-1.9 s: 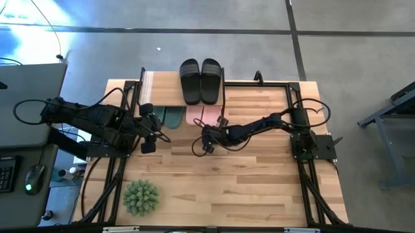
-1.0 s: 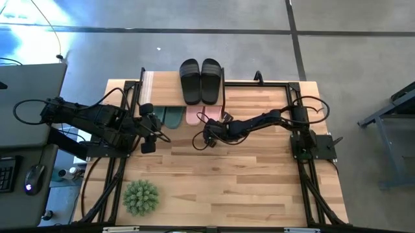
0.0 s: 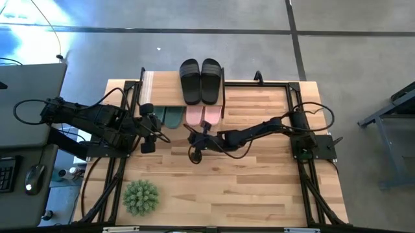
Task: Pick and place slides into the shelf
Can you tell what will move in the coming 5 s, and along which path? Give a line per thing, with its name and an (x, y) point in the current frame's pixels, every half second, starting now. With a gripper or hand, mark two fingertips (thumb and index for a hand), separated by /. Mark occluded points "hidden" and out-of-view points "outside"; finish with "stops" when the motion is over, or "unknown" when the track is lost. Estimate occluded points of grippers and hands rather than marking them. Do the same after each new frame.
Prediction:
robot's left gripper: (164, 125)/(164, 134) (163, 136)/(162, 144) (166, 144)/(164, 152) (170, 142)/(169, 149) (171, 136)/(171, 136) (171, 134)/(171, 134) (173, 129)/(173, 129) stops
robot's right gripper: (188, 138)/(188, 138) (193, 137)/(193, 137) (206, 139)/(206, 139) stops

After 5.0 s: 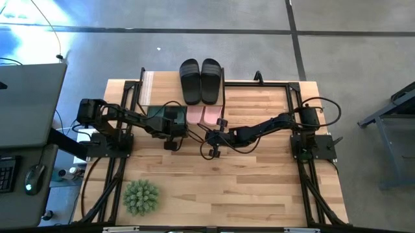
robot's left gripper: (176, 128)/(176, 128) (176, 127)/(176, 133) (175, 128)/(174, 135) (174, 129)/(173, 136) (174, 131)/(174, 138) (161, 130)/(162, 137) (158, 130)/(159, 133) (155, 133)/(155, 133) (154, 129)/(154, 129) stops

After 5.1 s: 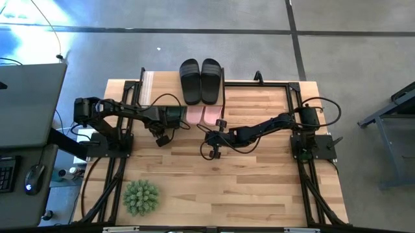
robot's left gripper: (156, 129)/(157, 130) (155, 128)/(158, 134) (156, 130)/(158, 135) (157, 136)/(159, 141) (160, 144)/(161, 148) (170, 140)/(170, 145) (173, 135)/(172, 139) (178, 131)/(177, 136) (164, 122)/(162, 128) (147, 117)/(146, 124) (136, 117)/(135, 124)
robot's right gripper: (207, 138)/(207, 138) (207, 138)/(207, 138) (207, 138)/(207, 138) (207, 138)/(207, 138) (208, 138)/(208, 138) (208, 141)/(208, 141) (218, 140)/(218, 140) (234, 134)/(234, 134) (254, 120)/(254, 120) (268, 117)/(268, 117) (278, 116)/(278, 116)

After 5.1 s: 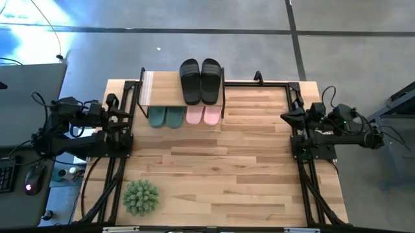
robot's left gripper: (134, 116)/(133, 123) (125, 116)/(124, 122) (132, 118)/(130, 124) (148, 121)/(147, 127) (157, 125)/(155, 131) (160, 127)/(158, 132) (163, 130)/(162, 135) stops
robot's right gripper: (280, 116)/(280, 116) (287, 115)/(287, 115) (283, 117)/(283, 117) (275, 122)/(275, 122) (272, 123)/(272, 123) (267, 125)/(267, 125) (261, 131)/(261, 131) stops

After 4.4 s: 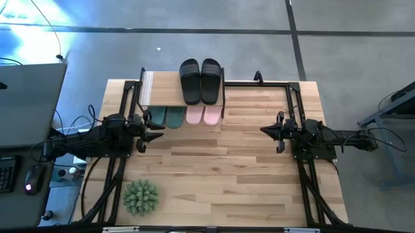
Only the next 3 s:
human hand: outside outside outside outside (1, 225)/(8, 214) (14, 198)/(24, 186) (21, 181)/(34, 170)

